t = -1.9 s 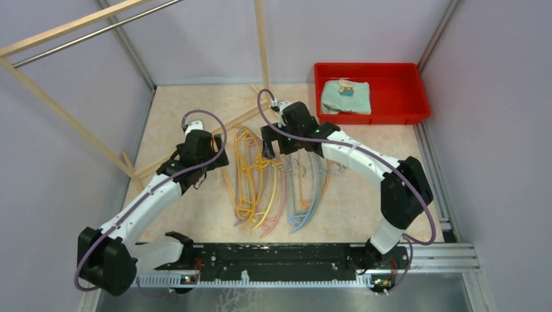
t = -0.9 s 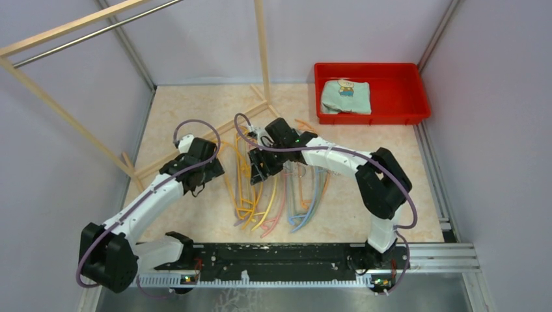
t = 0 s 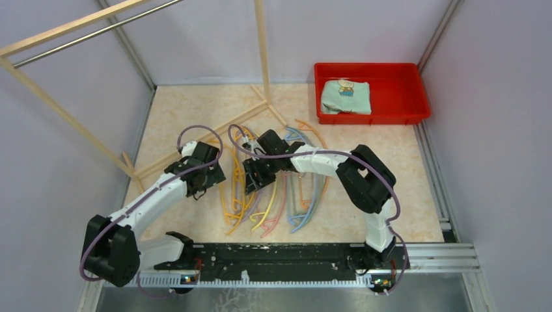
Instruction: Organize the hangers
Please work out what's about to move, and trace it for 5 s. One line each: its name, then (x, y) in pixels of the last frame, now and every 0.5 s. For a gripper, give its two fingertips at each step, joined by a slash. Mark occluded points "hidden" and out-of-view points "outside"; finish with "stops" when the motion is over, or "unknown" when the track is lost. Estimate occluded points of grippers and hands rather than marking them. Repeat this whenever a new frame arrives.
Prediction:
orange plastic hanger: (234, 186) (234, 187) (235, 187) (239, 186) (245, 183) (248, 178) (250, 170) (251, 150) (252, 132) (251, 129) (251, 126)
robot's left gripper: (196, 189)/(218, 178) (196, 195)/(217, 185) (198, 197)/(220, 187) (201, 197)/(222, 188) (203, 196)/(224, 187) (209, 189)/(230, 180) (214, 181)/(234, 172) (204, 167)/(225, 155) (190, 163)/(212, 150) (188, 144)/(211, 133) (183, 144)/(206, 135)
robot's right gripper: (246, 193)/(254, 190) (240, 191)/(249, 186) (239, 190)/(250, 187) (240, 190)/(249, 188) (256, 187)/(257, 186) (256, 179)/(257, 179) (238, 169)/(239, 169) (249, 156)/(250, 156) (233, 120)/(234, 119) (235, 142)/(236, 141) (244, 134)/(245, 134)

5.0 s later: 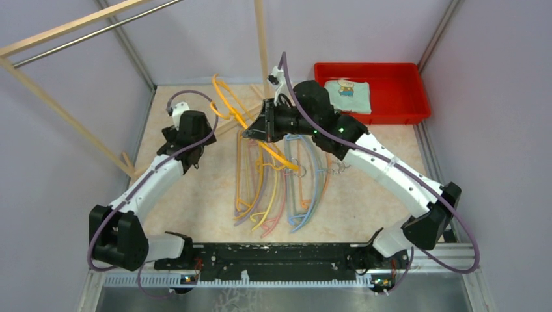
orange plastic hanger: (251, 126) (231, 73) (223, 53) (218, 59) (209, 76) (206, 83) (210, 86) (202, 85) (201, 87) (199, 97) (199, 100)
robot's left gripper: (182, 144)/(205, 134) (174, 147)/(198, 136) (172, 151)/(196, 140) (180, 144)/(202, 136) (203, 122)/(223, 115) (206, 125)/(225, 115) (205, 130)/(222, 118) (211, 131)/(227, 119) (205, 133)/(219, 122) (211, 129)/(226, 117) (213, 130)/(226, 120)
robot's right gripper: (245, 133)/(246, 133) (224, 88)/(224, 87) (213, 50)/(214, 50) (212, 55)/(213, 55) (198, 82)/(198, 82) (196, 87)/(196, 87) (198, 89)/(198, 89) (189, 90)/(189, 90) (189, 91)/(189, 91) (186, 98)/(187, 98) (186, 104)/(186, 104)

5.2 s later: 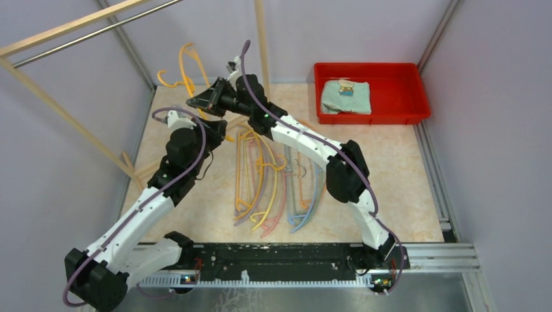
orange plastic hanger: (202, 93) (198, 104) (185, 104) (171, 90) (170, 81) (164, 74) (162, 61) (183, 44) (206, 34) (231, 30) (234, 33)
robot's left gripper: (221, 124)/(224, 121) (219, 133)/(222, 131) (190, 137)/(192, 135) (181, 117)/(184, 116) (183, 102)/(186, 101) (177, 92)/(180, 91) (178, 91)/(181, 89) (197, 88)/(200, 87) (219, 76)/(222, 75) (242, 71)/(244, 70) (236, 76)/(254, 74)
robot's right gripper: (187, 103)/(187, 104) (198, 102)/(202, 107) (240, 70)/(253, 79) (265, 95)/(280, 102) (267, 93)/(282, 100) (269, 91)/(283, 99) (271, 90)/(284, 99) (274, 94)/(286, 104) (276, 92)/(289, 102) (280, 89)/(292, 100) (281, 89)/(294, 100)

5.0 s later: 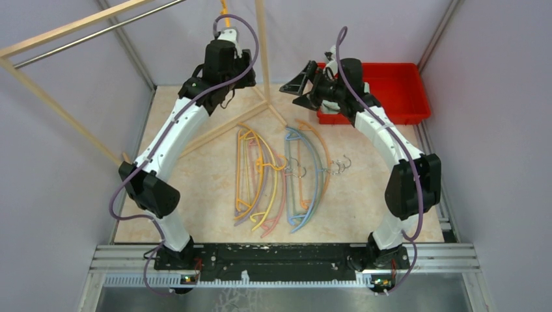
orange plastic hanger: (235, 33) (223, 36) (223, 36) (225, 38) (228, 34) (222, 31) (223, 30) (231, 35) (229, 38) (223, 38) (217, 37)
orange plastic hanger: (251, 172) (251, 172) (251, 172) (251, 172) (251, 172) (250, 171) (249, 171) (248, 172) (256, 171) (263, 169) (263, 169)
robot's left gripper: (237, 75)/(254, 74) (223, 78)/(249, 78) (222, 80)/(246, 83) (213, 126)/(236, 131) (215, 155)/(237, 156) (215, 162)/(237, 164) (216, 164)/(237, 165) (217, 164)/(237, 165) (226, 168)/(242, 171) (232, 170)/(247, 174) (236, 171)/(251, 176)
robot's right gripper: (281, 89)/(294, 100) (283, 94)/(297, 104) (285, 106)/(300, 115) (269, 139)/(287, 140) (257, 154)/(271, 154) (252, 155)/(265, 155) (252, 155)/(263, 156) (250, 156)/(261, 154) (266, 149)/(270, 149) (272, 141)/(279, 142) (266, 141)/(273, 141)

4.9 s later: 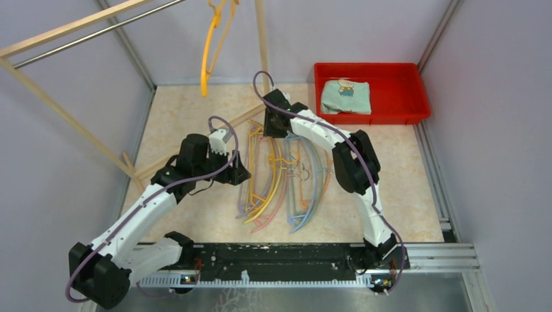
orange plastic hanger: (216, 37) (217, 36) (218, 37) (219, 39) (227, 41) (230, 37) (227, 34) stops
orange plastic hanger: (263, 169) (264, 169) (264, 163) (265, 157) (261, 159) (261, 159) (260, 159) (260, 159) (263, 156) (266, 153) (269, 153)
purple hanger: (258, 172) (258, 172) (260, 165) (263, 158) (263, 159) (263, 159) (263, 159) (263, 159) (263, 159) (264, 160) (268, 162)
robot's left gripper: (236, 171)/(251, 176) (237, 172)/(252, 176) (258, 166)/(272, 174) (260, 170)/(275, 178) (259, 170)/(275, 178) (259, 171)/(270, 177) (257, 175)/(267, 180) (255, 179)/(261, 182) (259, 178)/(259, 178) (267, 173)/(267, 173) (275, 174)/(275, 174)
robot's right gripper: (266, 136)/(273, 136) (271, 146)/(273, 146) (270, 137)/(272, 137) (282, 135)/(286, 136) (286, 146)/(298, 147) (294, 135)/(305, 137) (300, 136)/(311, 139) (302, 138)/(313, 140) (302, 138)/(313, 141) (302, 139)/(313, 142) (302, 142)/(308, 148)

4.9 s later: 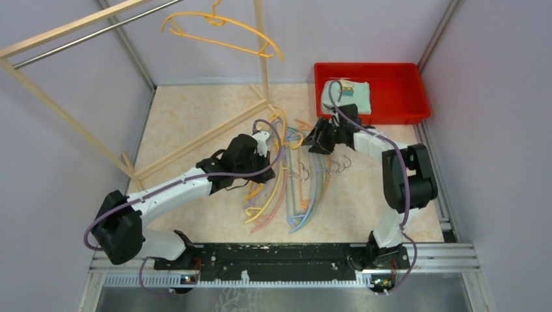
orange plastic hanger: (268, 153) (274, 149) (273, 149) (267, 148) (267, 146) (269, 142) (269, 140) (265, 143) (254, 155) (228, 162) (206, 147)
purple hanger: (267, 162) (273, 159) (272, 159) (267, 160) (267, 159) (269, 155) (270, 153) (268, 155) (271, 156) (287, 152) (289, 152)
robot's left gripper: (274, 175)/(274, 175) (281, 171)/(281, 171) (278, 169)/(278, 169) (276, 167)/(276, 167) (274, 169)/(274, 169) (276, 163)/(276, 163) (277, 160)/(277, 160) (277, 163)/(277, 163) (260, 162)/(260, 162) (235, 161)/(235, 161) (211, 149)/(211, 149)
robot's right gripper: (302, 144)/(309, 149) (296, 119)/(295, 125) (294, 122)/(295, 130) (293, 122)/(295, 130) (299, 104)/(300, 113) (298, 115)/(300, 124) (281, 119)/(281, 128) (281, 118)/(281, 118) (290, 131)/(290, 132) (300, 126)/(300, 127) (300, 126)/(300, 127)

